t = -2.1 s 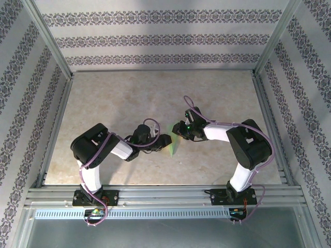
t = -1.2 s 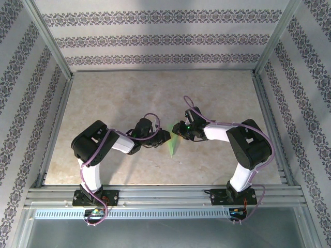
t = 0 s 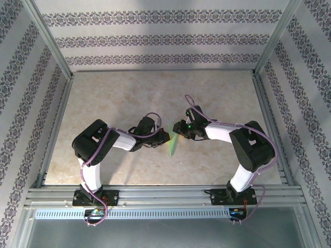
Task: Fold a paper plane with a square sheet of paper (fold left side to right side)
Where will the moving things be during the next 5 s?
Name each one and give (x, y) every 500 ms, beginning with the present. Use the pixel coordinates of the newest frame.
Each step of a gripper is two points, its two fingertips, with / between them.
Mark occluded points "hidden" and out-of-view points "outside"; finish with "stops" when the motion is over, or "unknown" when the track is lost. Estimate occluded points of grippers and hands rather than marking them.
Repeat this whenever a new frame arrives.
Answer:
robot's left gripper: (170, 139)/(170, 139) (170, 139)/(170, 139) (170, 139)/(170, 139) (169, 139)/(171, 138) (162, 133)/(164, 132) (177, 140)/(177, 140) (176, 145)/(176, 145) (174, 148)/(174, 148) stops

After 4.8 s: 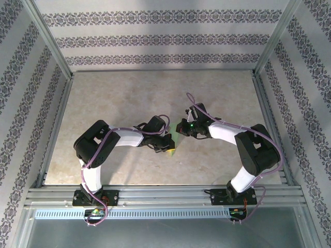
robot's right gripper: (176, 131)/(177, 131) (176, 135)/(176, 135) (177, 133)/(178, 133) (179, 129)/(179, 129) (181, 125)/(181, 125) (188, 115)/(189, 115) (179, 127)/(179, 127) (176, 135)/(176, 135) stops

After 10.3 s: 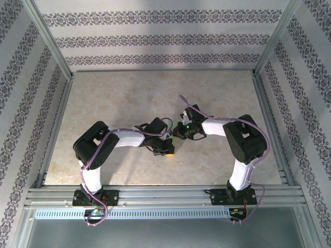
green paper plane: (173, 135) (174, 134) (174, 133) (174, 133) (173, 133) (172, 127) (165, 124) (157, 128) (160, 128) stops
robot's left gripper: (174, 154)/(174, 154) (173, 156)/(173, 156) (166, 148)/(168, 147) (137, 130)/(145, 128) (132, 131)/(140, 129) (123, 126)/(132, 123) (116, 123)/(126, 118) (112, 122)/(124, 116) (111, 123)/(124, 117) (111, 124)/(124, 118) (107, 123)/(121, 117)
robot's right gripper: (173, 136)/(174, 136) (173, 136)/(173, 136) (175, 128)/(179, 129) (171, 130)/(181, 129) (177, 134)/(177, 134) (179, 120)/(180, 120) (170, 126)/(170, 127) (160, 130)/(160, 131) (163, 131)/(164, 131) (168, 128)/(172, 130) (162, 127)/(169, 127)

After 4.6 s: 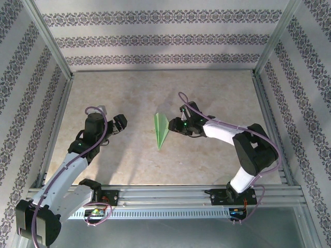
green paper plane: (161, 128) (161, 128) (161, 128) (161, 128) (161, 128) (162, 119) (164, 111) (166, 104) (166, 105) (165, 106) (164, 107)
robot's left gripper: (110, 124)/(123, 118) (106, 123)/(120, 117) (105, 123)/(120, 118) (105, 125)/(120, 119) (105, 125)/(120, 120) (104, 126)/(120, 121) (103, 128)/(119, 124) (104, 129)/(120, 124) stops
robot's right gripper: (170, 128)/(176, 129) (160, 130)/(168, 130) (157, 134)/(164, 134) (158, 135)/(163, 135) (159, 136)/(163, 135) (163, 132)/(163, 132) (165, 109)/(165, 109) (166, 110)/(166, 110) (165, 112)/(168, 112) (164, 112)/(170, 112) (163, 114)/(172, 113)

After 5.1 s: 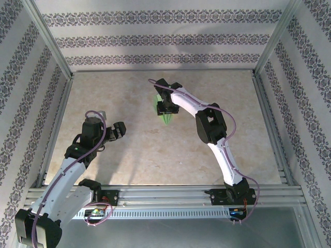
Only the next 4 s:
robot's left gripper: (105, 130)/(122, 125) (105, 128)/(122, 124) (104, 127)/(122, 123) (94, 122)/(113, 117) (86, 124)/(106, 120) (87, 124)/(106, 122) (94, 121)/(112, 122) (100, 118)/(118, 119) (97, 114)/(115, 114)
robot's right gripper: (163, 114)/(172, 113) (163, 113)/(173, 112) (165, 111)/(175, 110) (193, 109)/(208, 108) (223, 119)/(241, 124) (218, 117)/(236, 119) (213, 112)/(230, 113) stops

